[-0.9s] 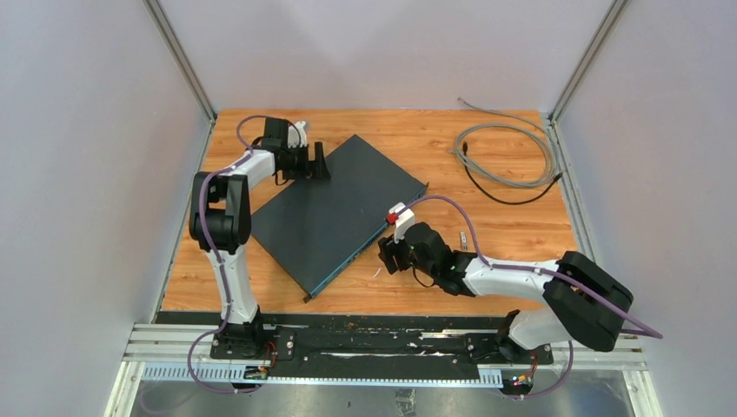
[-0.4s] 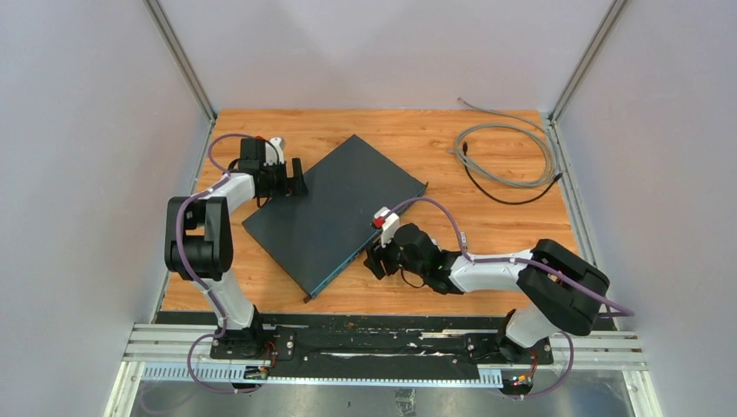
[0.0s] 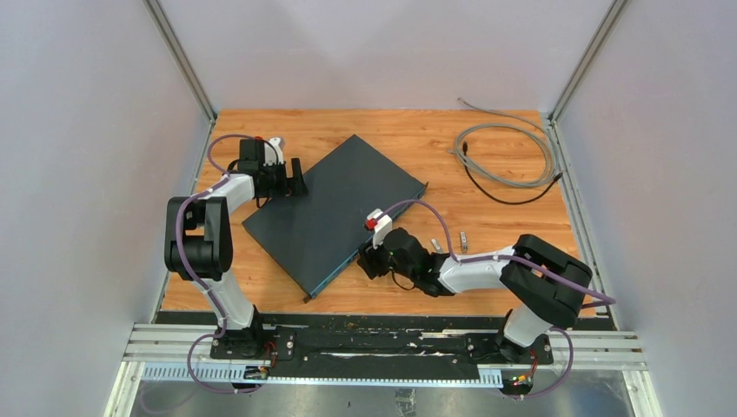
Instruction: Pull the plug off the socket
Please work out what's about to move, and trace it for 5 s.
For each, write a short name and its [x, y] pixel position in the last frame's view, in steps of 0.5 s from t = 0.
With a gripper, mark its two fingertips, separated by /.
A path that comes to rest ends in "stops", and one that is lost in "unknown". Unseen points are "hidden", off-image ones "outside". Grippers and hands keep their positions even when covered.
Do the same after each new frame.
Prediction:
robot's right gripper: [358, 261]/[370, 251] [353, 259]/[364, 250] [353, 256]/[360, 251] [356, 256]/[358, 255] [362, 259]/[364, 258] [365, 261]/[366, 259] [365, 262]/[367, 260] [368, 272]/[374, 267] [372, 278]/[384, 266] [362, 266]/[374, 255] [368, 260]/[369, 259]

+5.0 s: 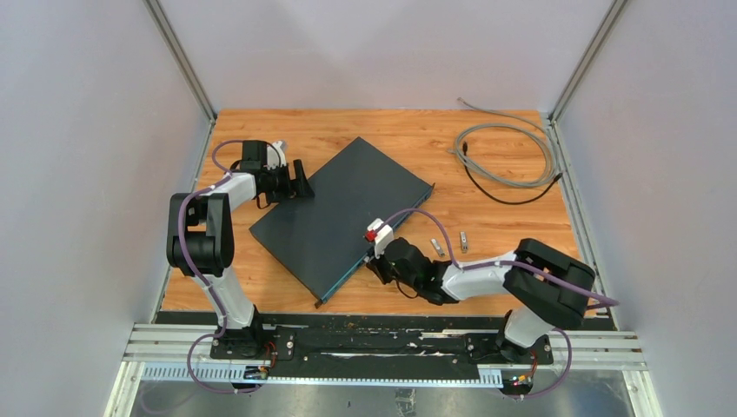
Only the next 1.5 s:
small silver plug module: [367, 259] [422, 253] hidden [453, 262]
robot's left gripper: [291, 200]/[313, 195] [290, 200]/[313, 194] [280, 201]/[307, 196] [230, 187]/[263, 171]
robot's right gripper: [370, 261]/[371, 260] [426, 262]/[428, 261] [448, 262]/[471, 261] [465, 217]/[503, 222]

